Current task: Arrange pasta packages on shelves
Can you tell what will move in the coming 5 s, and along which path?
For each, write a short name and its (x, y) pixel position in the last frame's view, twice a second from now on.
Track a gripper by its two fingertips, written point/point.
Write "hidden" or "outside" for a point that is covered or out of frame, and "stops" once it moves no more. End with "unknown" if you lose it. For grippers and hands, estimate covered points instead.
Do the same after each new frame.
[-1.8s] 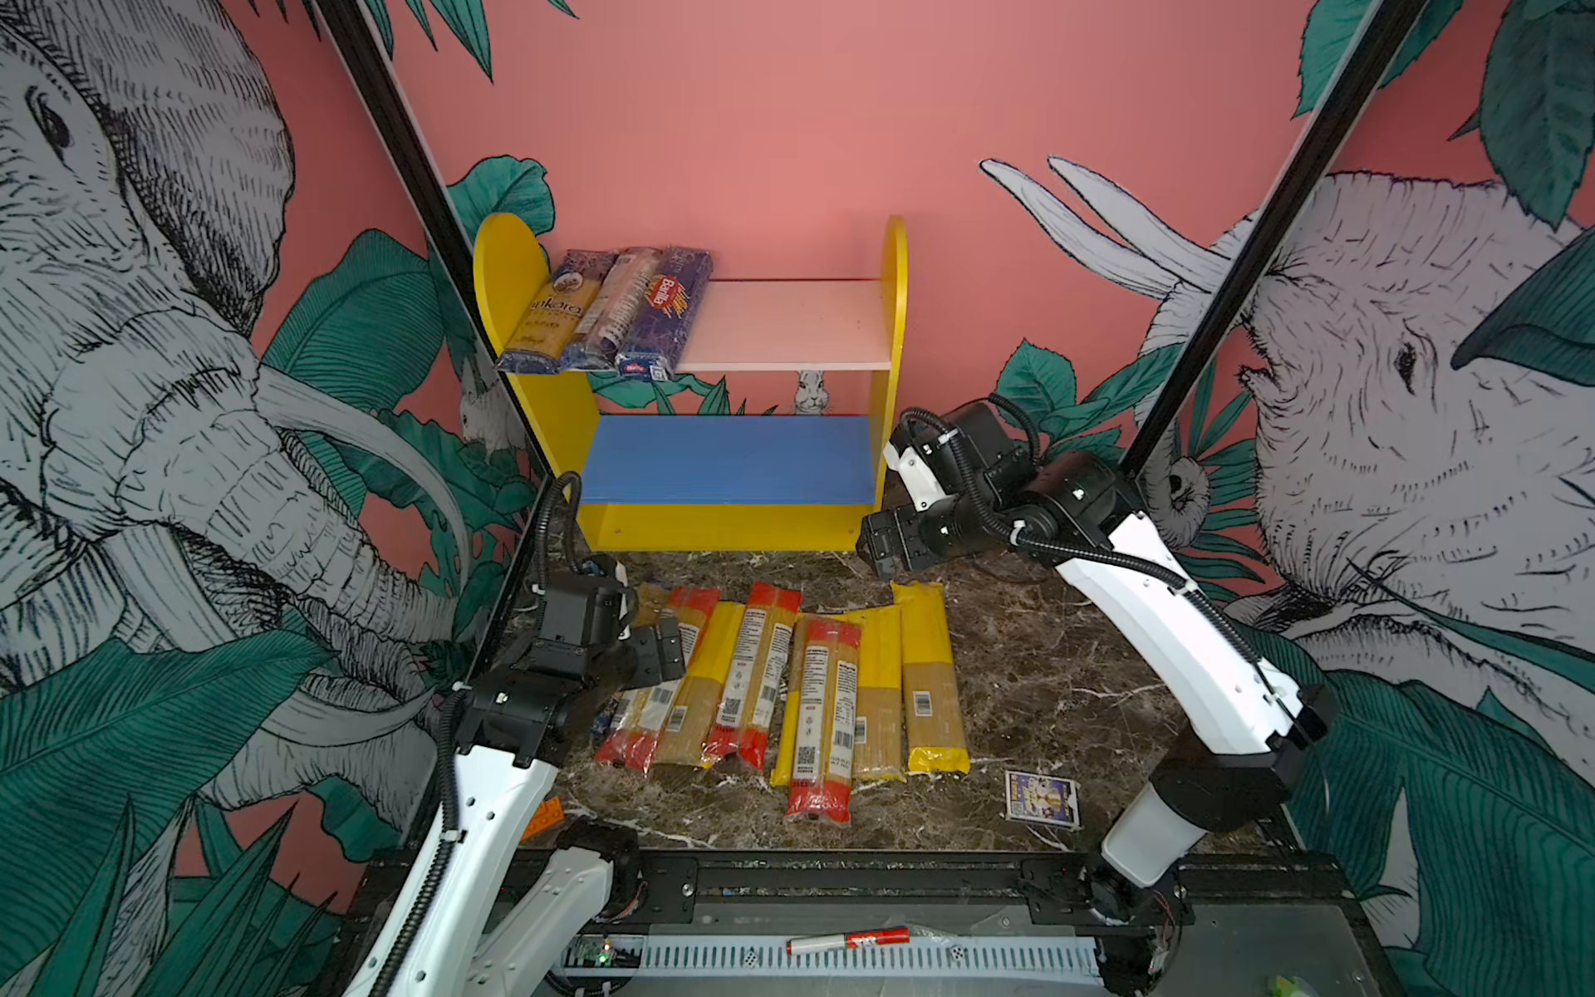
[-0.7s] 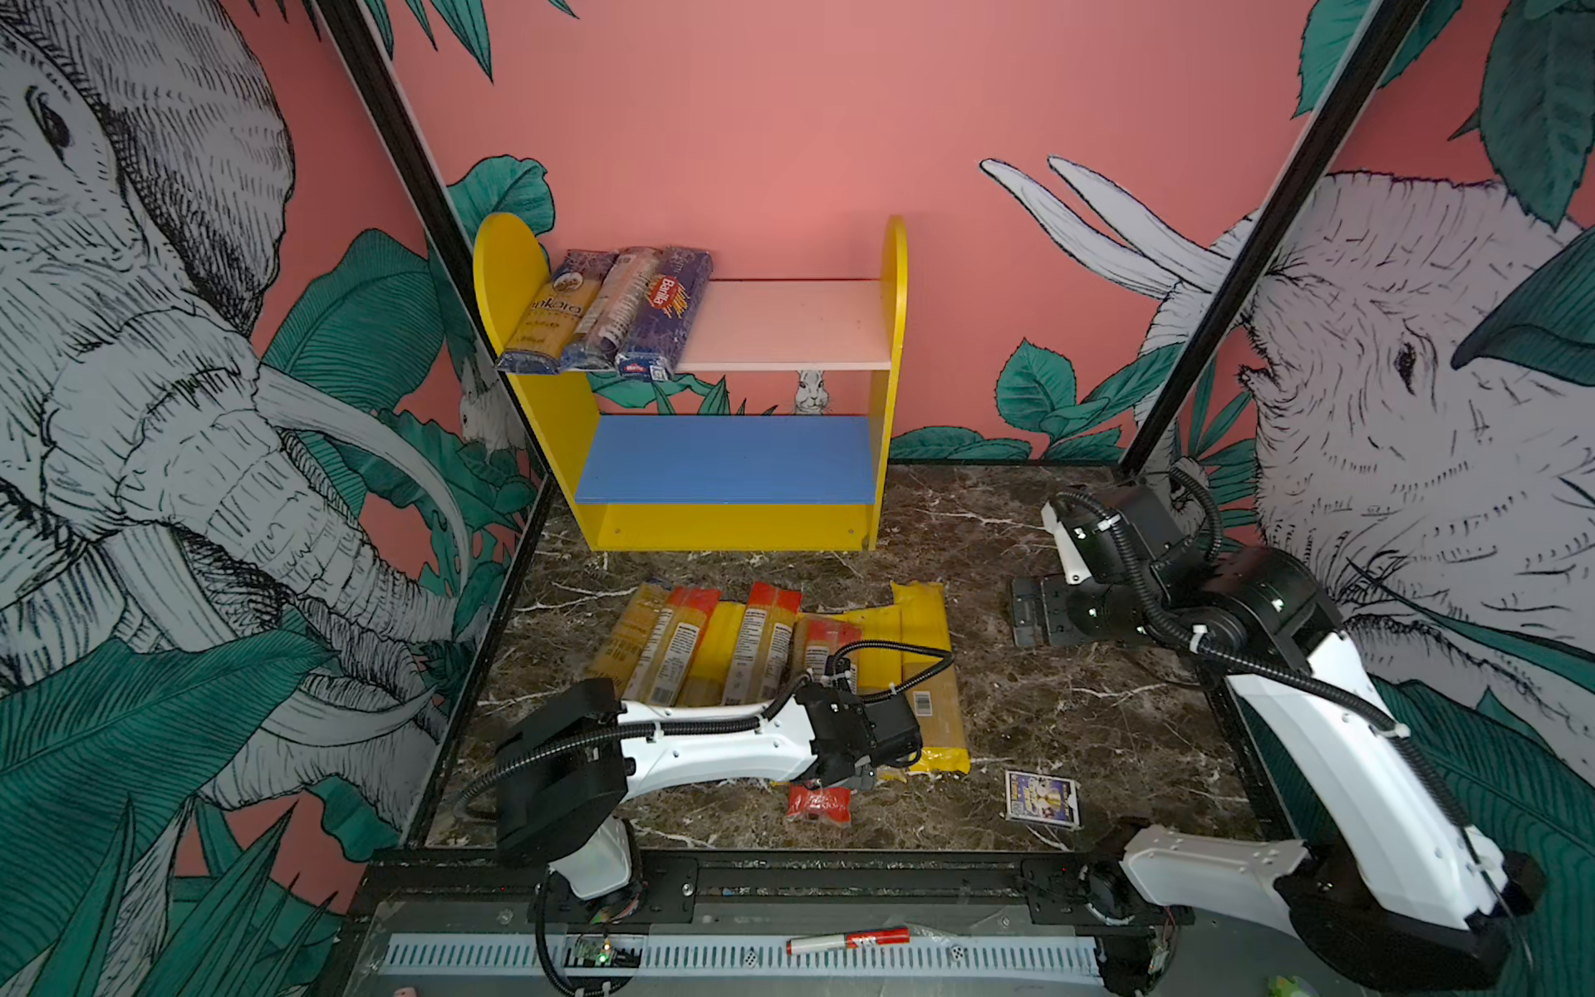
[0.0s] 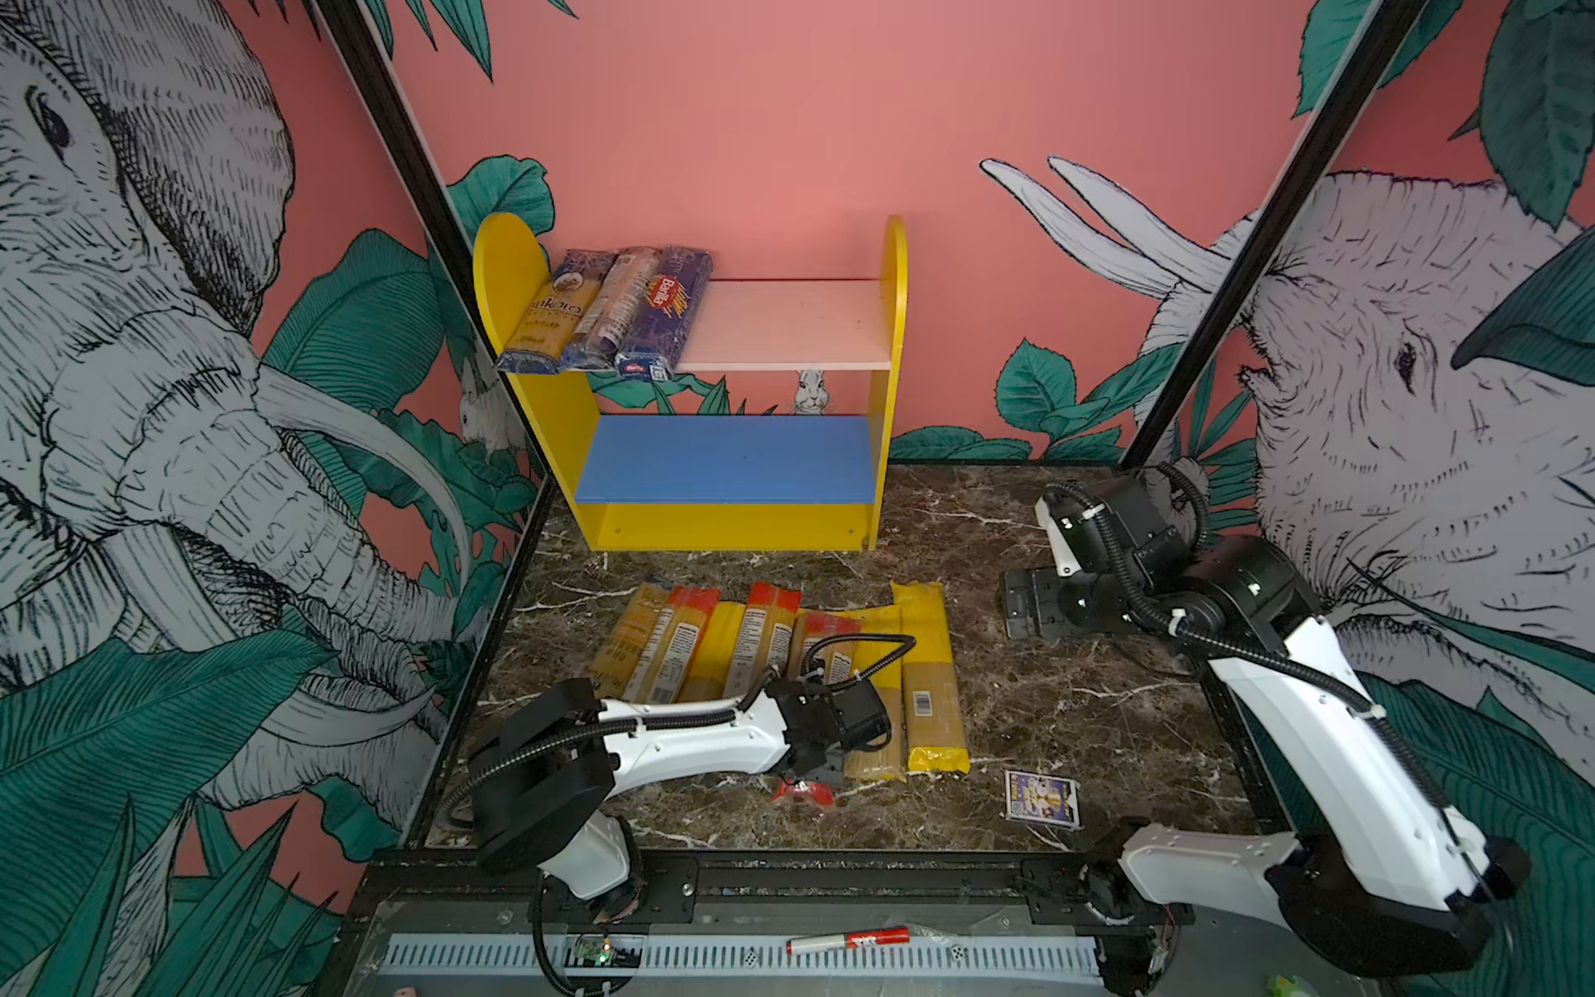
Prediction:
red-ended spaghetti package: (817, 710) (800, 685) (800, 683) (794, 679) (780, 675) (755, 658) (713, 641) (704, 609) (700, 516) (713, 336) (730, 272)
robot's left gripper: (788, 755)/(824, 758) (754, 720)/(810, 725) (764, 731)/(817, 736) (774, 732)/(800, 734) (767, 716)/(790, 719) (733, 679)/(753, 682) (695, 681)/(715, 683) (684, 672)/(703, 674) (672, 595)/(692, 600) (685, 421)/(707, 425) (706, 335)/(725, 337)
robot's right gripper: (999, 600)/(1075, 595) (985, 587)/(1059, 581) (983, 587)/(1057, 580) (984, 586)/(1058, 579) (969, 578)/(1041, 571) (956, 568)/(1026, 563) (942, 558)/(1010, 554) (942, 554)/(1010, 551) (946, 528)/(1015, 526) (947, 493)/(1016, 494) (937, 461)/(1005, 462)

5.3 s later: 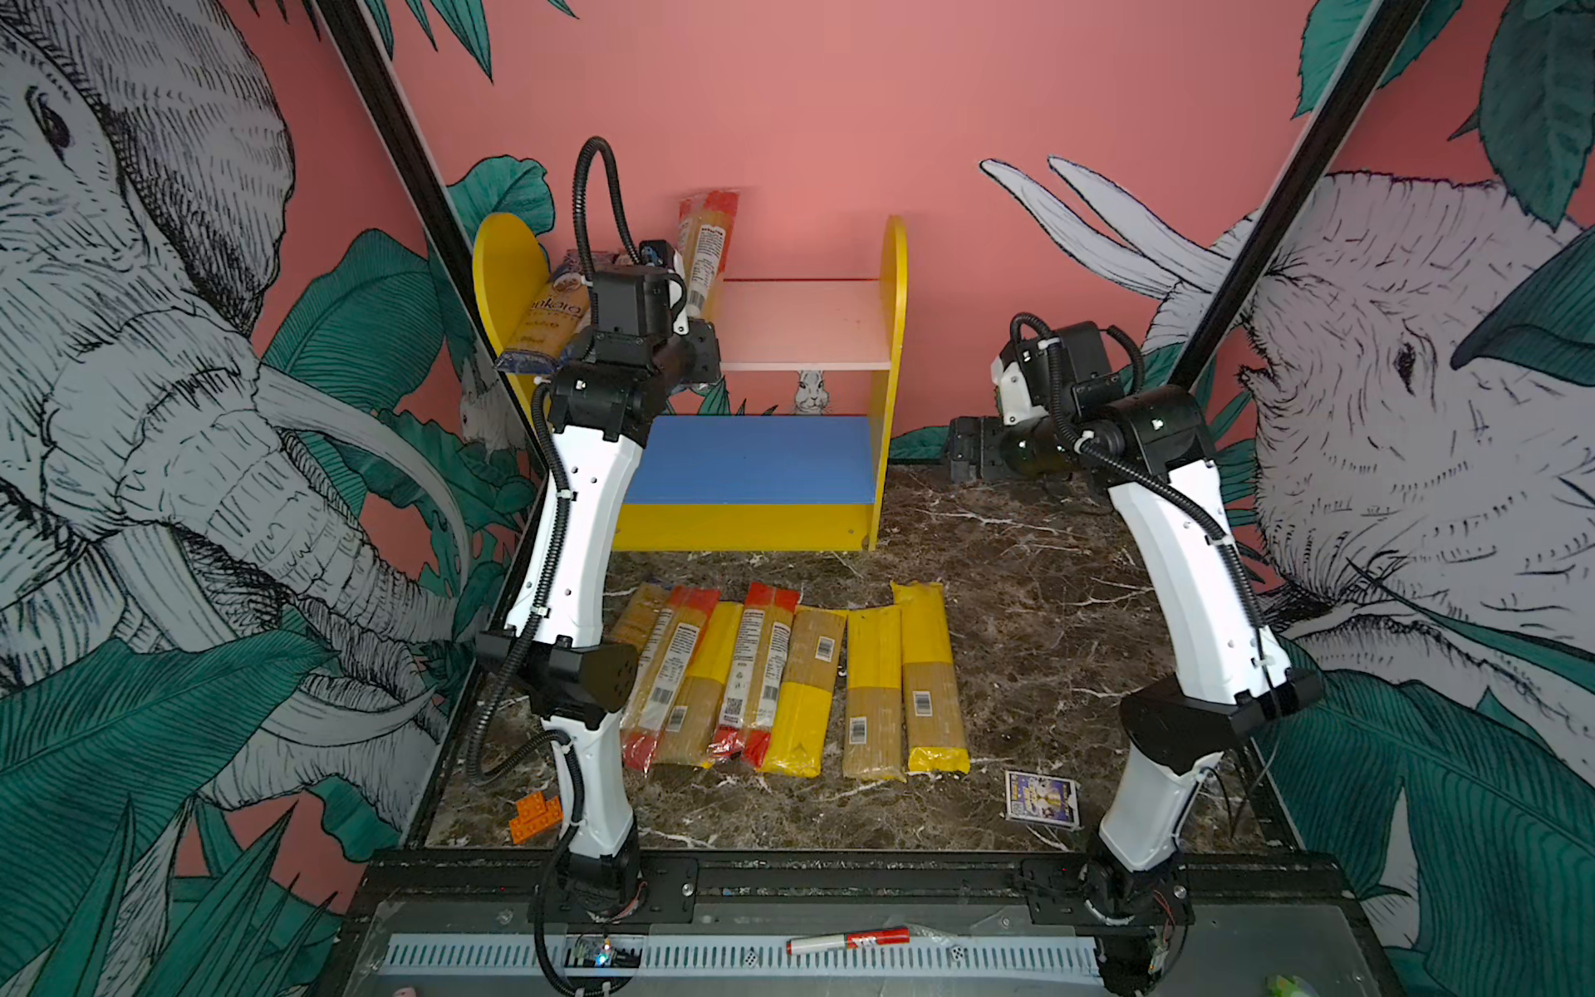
red-ended spaghetti package: (698, 282) (708, 292) (718, 324) stops
robot's left gripper: (692, 336)/(709, 335) (693, 332)/(715, 329) (687, 290)/(711, 287) (635, 334)/(703, 328) (587, 524)/(666, 516) (637, 694)/(705, 684) (741, 718)/(804, 724) (774, 730)/(835, 735) (740, 734)/(801, 731) (774, 708)/(837, 711) (769, 737)/(832, 741)
robot's right gripper: (942, 455)/(1009, 459) (946, 453)/(1013, 459) (956, 466)/(1023, 473) (957, 466)/(1024, 474) (904, 516)/(970, 511) (887, 539)/(954, 529) (924, 563)/(993, 552) (983, 585)/(1055, 577) stops

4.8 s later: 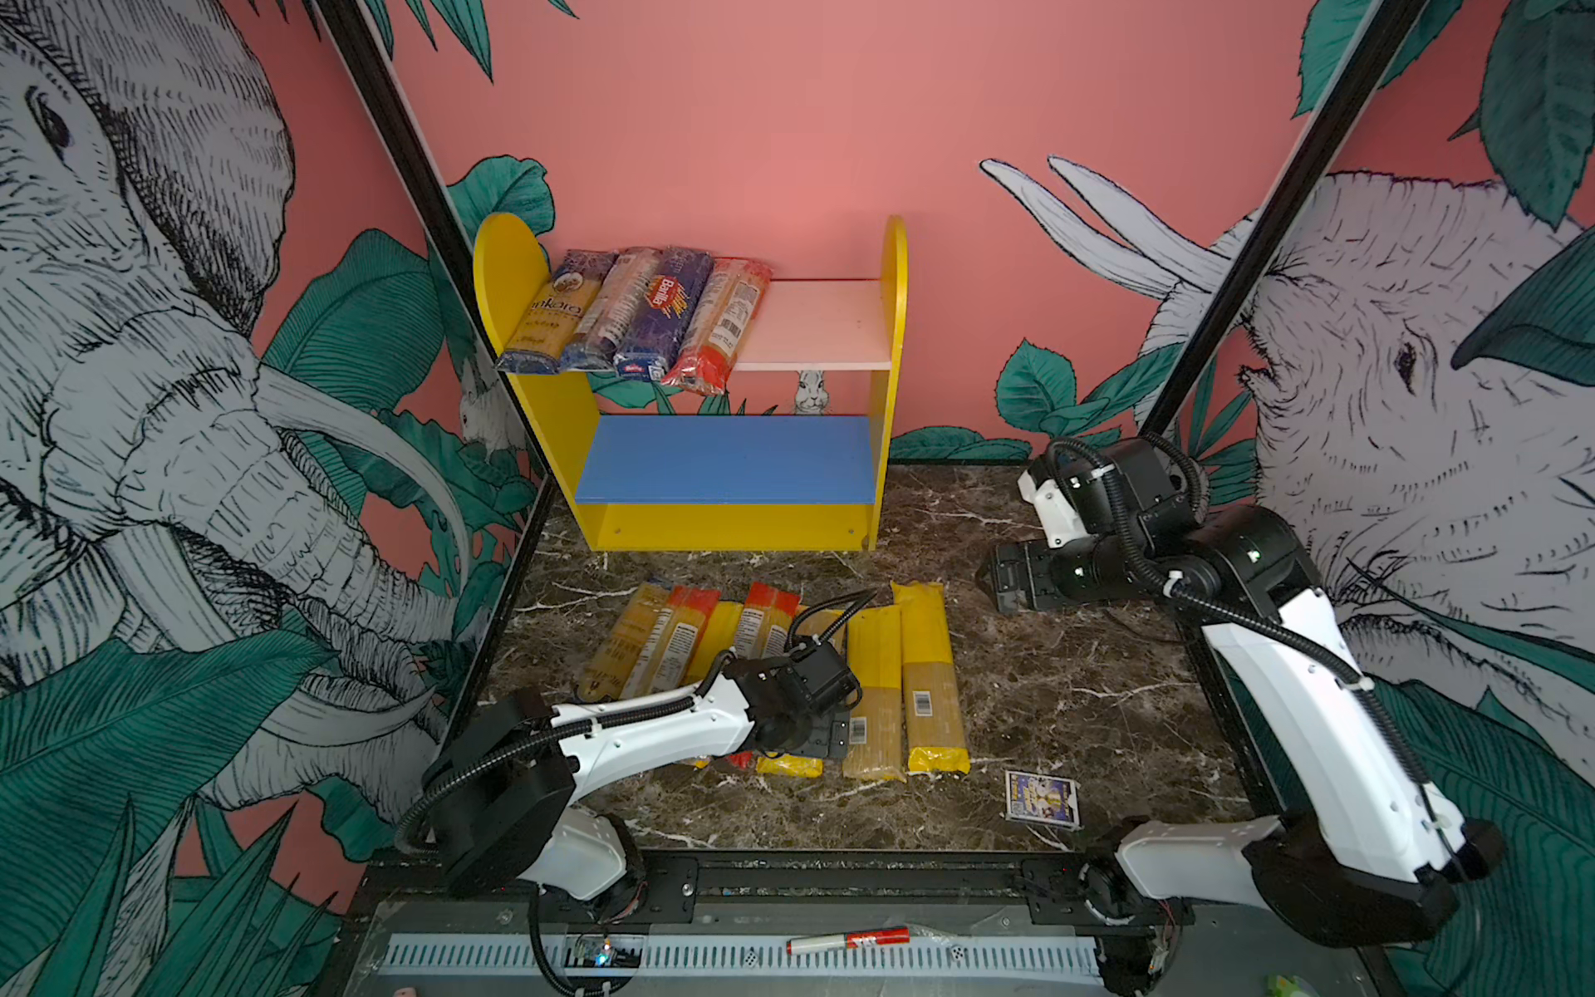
yellow spaghetti package: (807, 690) (807, 690) (807, 689) (806, 692) (802, 695) (796, 695) (791, 695) (781, 677) (774, 645) (784, 568) (802, 444)
robot's left gripper: (773, 730)/(837, 735) (775, 747)/(837, 752) (775, 748)/(827, 752) (790, 747)/(816, 748) (765, 767)/(791, 768) (768, 767)/(791, 765) (768, 752)/(789, 749) (771, 736)/(791, 732) (760, 710)/(779, 706) (760, 644)/(781, 644) (758, 522)/(786, 529)
robot's right gripper: (979, 578)/(1049, 571) (984, 582)/(1054, 575) (983, 582)/(1053, 575) (978, 582)/(1048, 575) (965, 578)/(1032, 571) (959, 574)/(1026, 567) (949, 566)/(1014, 561) (942, 566)/(1004, 564) (930, 557)/(990, 556) (914, 541)/(972, 543) (916, 498)/(975, 501)

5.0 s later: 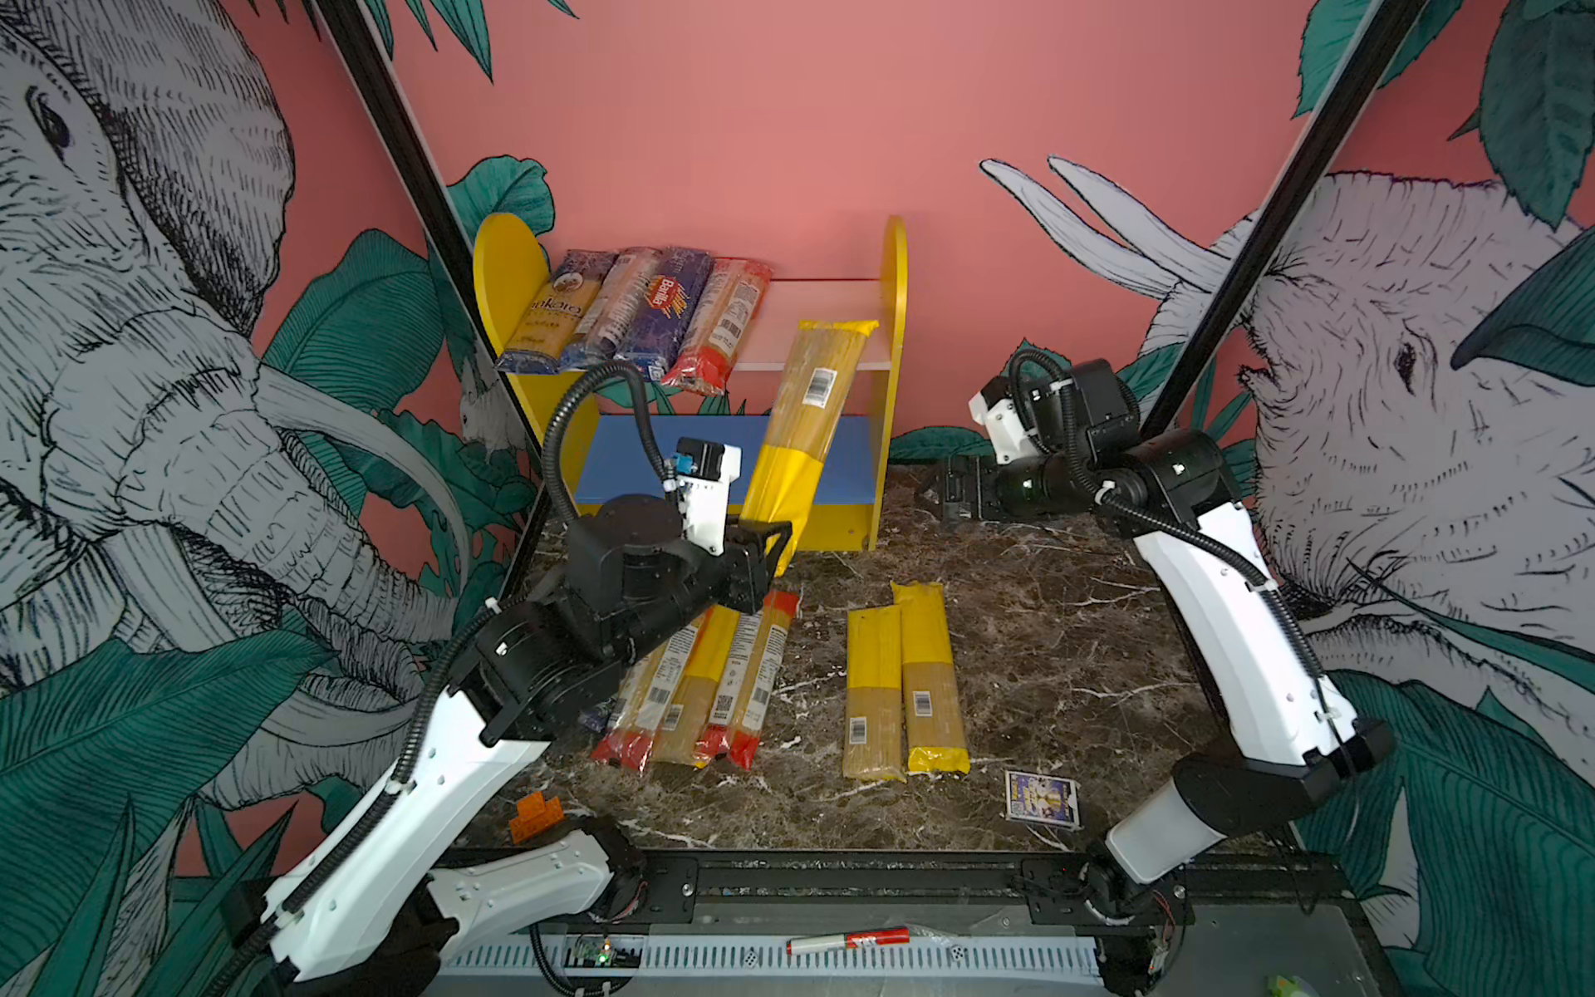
yellow spaghetti package: (802, 444) (790, 330) (780, 263) (777, 273) (784, 300) (793, 327) stops
robot's left gripper: (758, 522)/(786, 528) (735, 355)/(760, 352) (757, 336)/(778, 329) (761, 338)/(781, 330) (763, 357)/(782, 348) (755, 310)/(787, 296) (761, 305)/(793, 292) (668, 446)/(721, 438) (619, 646)/(675, 631) (671, 713)/(721, 701) (735, 710)/(787, 707)
robot's right gripper: (916, 497)/(975, 501) (939, 472)/(1001, 478) (957, 473)/(1021, 485) (953, 453)/(1015, 466) (928, 393)/(984, 406) (920, 411)/(974, 422) (937, 413)/(995, 422) (942, 447)/(1001, 452) (906, 491)/(966, 487) (912, 525)/(974, 518) (931, 533)/(997, 527)

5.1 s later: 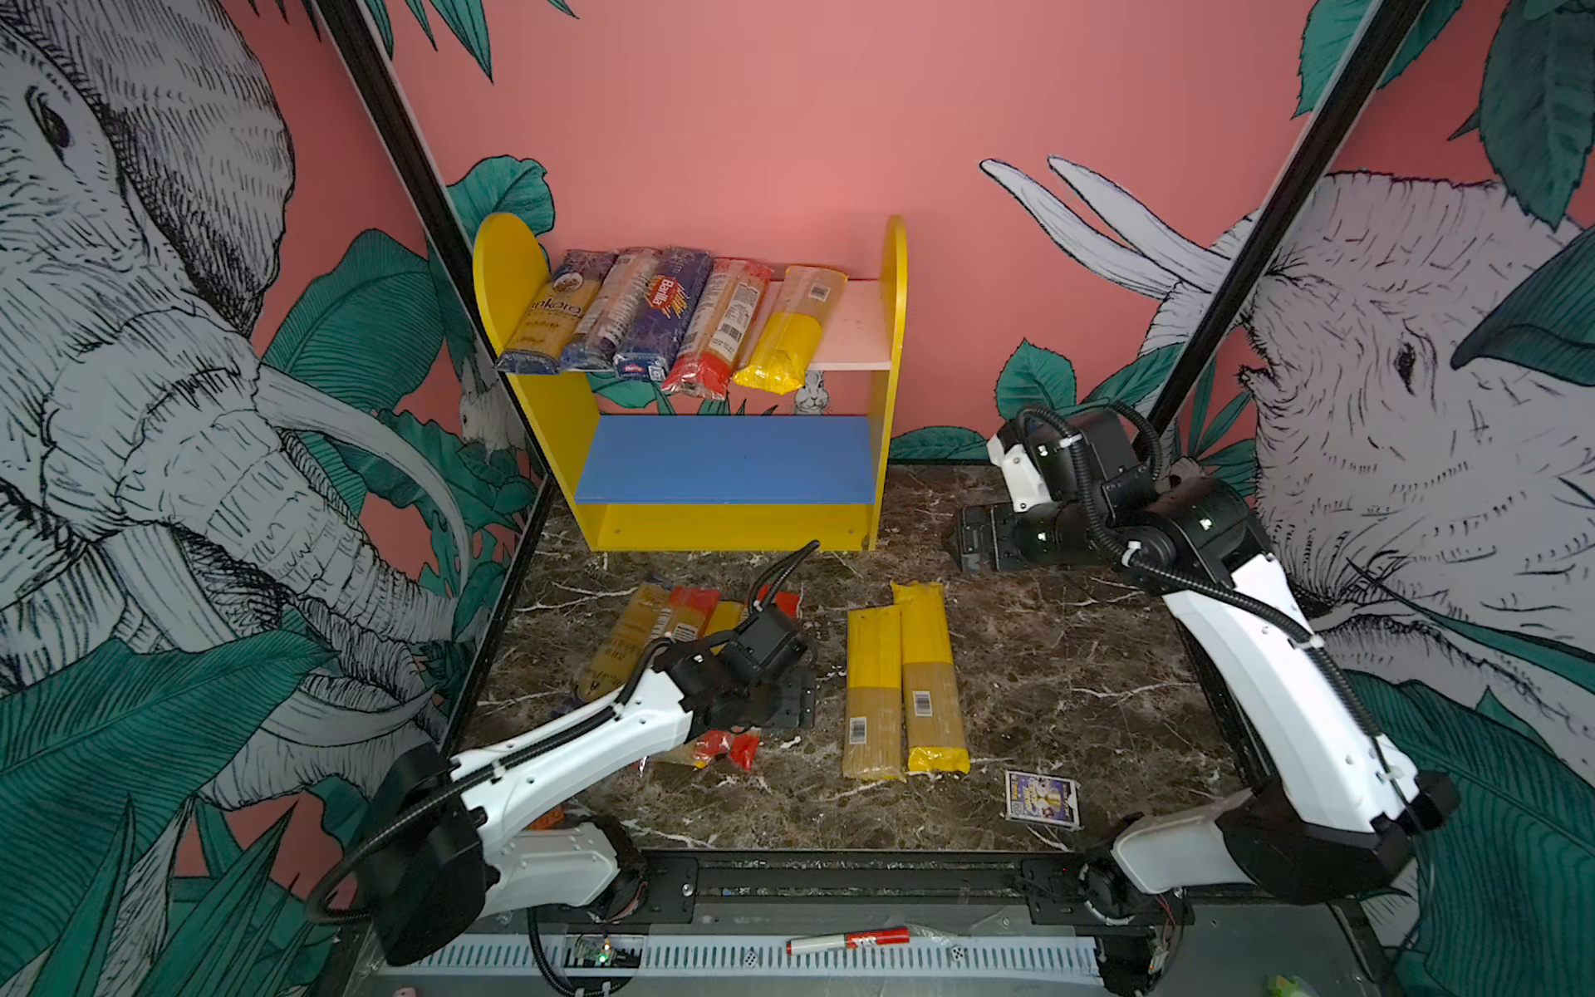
yellow spaghetti package: (875, 693) (875, 693) (875, 693) (842, 678) stops
robot's left gripper: (757, 703)/(811, 703) (832, 704)/(885, 711) (841, 723)/(894, 732) (794, 717)/(842, 720) (793, 713)/(851, 724) (790, 718)/(848, 732) (806, 716)/(863, 732) (797, 691)/(857, 710) (660, 662)/(730, 665) (620, 670)/(694, 669) (609, 679)/(685, 681)
robot's right gripper: (943, 539)/(1010, 533) (992, 565)/(1065, 560) (1006, 578)/(1078, 577) (1000, 571)/(1071, 568) (997, 571)/(1067, 568) (997, 572)/(1068, 569) (1000, 574)/(1071, 572) (995, 629)/(1066, 632) (878, 678)/(944, 673) (828, 718)/(891, 715) (812, 738)/(874, 738)

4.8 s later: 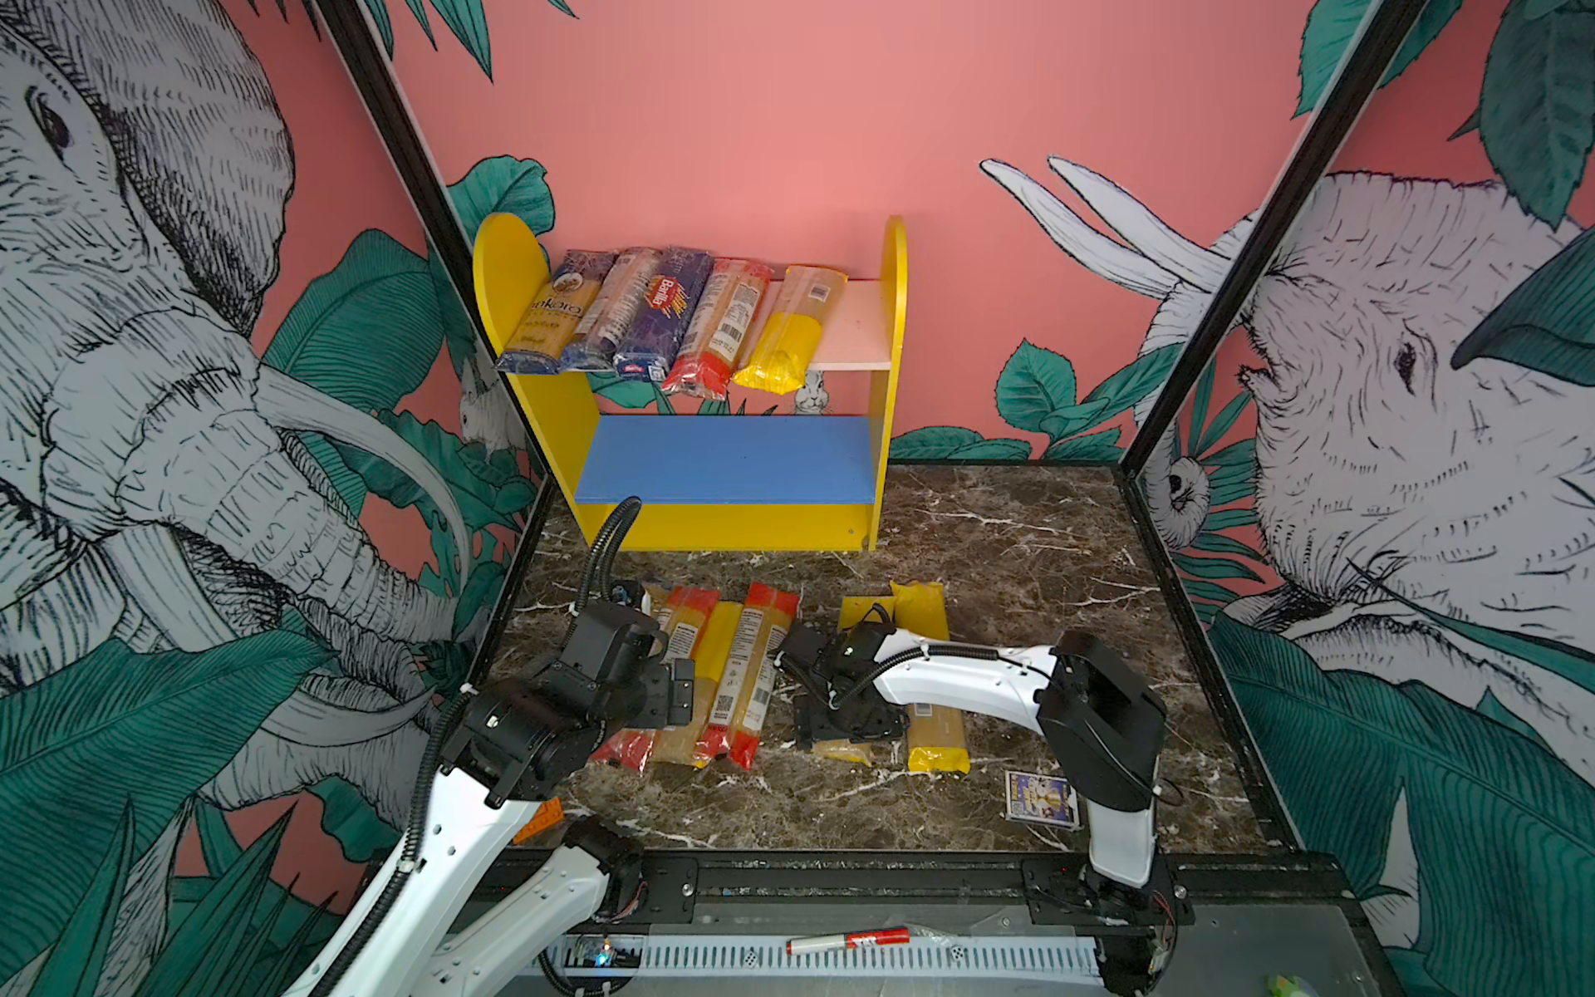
yellow spaghetti package: (855, 678) (855, 678) (861, 673) (857, 675) (832, 653) (835, 566) (840, 458) (856, 379) (855, 339) (849, 315) (847, 324)
robot's left gripper: (612, 676)/(688, 676) (607, 679)/(683, 681) (608, 678)/(683, 680) (614, 666)/(690, 669) (604, 641)/(682, 644) (593, 609)/(673, 610) (605, 573)/(685, 572) (590, 552)/(669, 545) (617, 539)/(691, 532) (660, 503)/(728, 498) (684, 482)/(749, 478)
robot's right gripper: (811, 736)/(873, 734) (816, 738)/(878, 739) (849, 738)/(875, 740) (842, 739)/(857, 742) (819, 711)/(831, 717) (830, 643)/(843, 647) (842, 550)/(856, 552) (837, 453)/(849, 460) (826, 406)/(834, 416) (827, 367)/(835, 382) (845, 342)/(854, 363)

